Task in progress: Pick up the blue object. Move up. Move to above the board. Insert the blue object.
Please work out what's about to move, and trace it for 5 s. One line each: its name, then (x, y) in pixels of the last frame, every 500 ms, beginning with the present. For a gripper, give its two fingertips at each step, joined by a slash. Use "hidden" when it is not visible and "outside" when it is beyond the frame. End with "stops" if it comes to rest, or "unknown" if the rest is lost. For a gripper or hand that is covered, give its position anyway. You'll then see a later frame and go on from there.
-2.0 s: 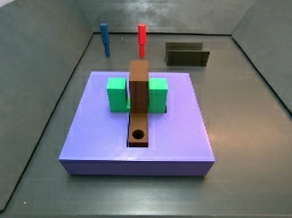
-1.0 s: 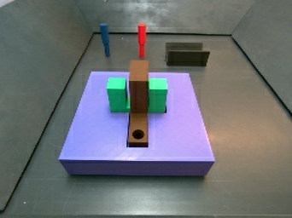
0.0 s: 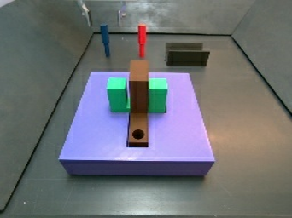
blue hexagonal peg: (105, 39) (105, 39) (105, 39) (105, 39) (105, 39) (105, 39) (104, 38) (104, 38) (103, 39) (99, 22) hidden
gripper: (119, 26)/(91, 25) (117, 32)/(90, 32) (116, 37)/(89, 36) (116, 35)/(90, 34) (116, 33)/(89, 31) (111, 33)/(94, 32) (109, 32)/(97, 32) (109, 32)/(97, 31) (107, 33)/(95, 32) (104, 15)/(91, 15) outside

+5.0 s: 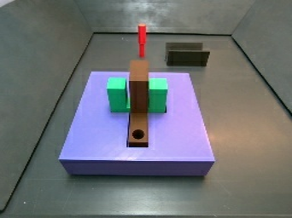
blue hexagonal peg: hidden hidden hidden hidden (138, 20) (143, 69) (135, 95) (135, 106) (137, 107) (137, 112) (137, 120)
gripper: outside outside outside outside outside (161, 58)/(128, 58) (146, 88)/(116, 87) (148, 101)/(119, 100) (153, 99)/(124, 98) (151, 102)/(123, 101) (154, 115)/(129, 114)

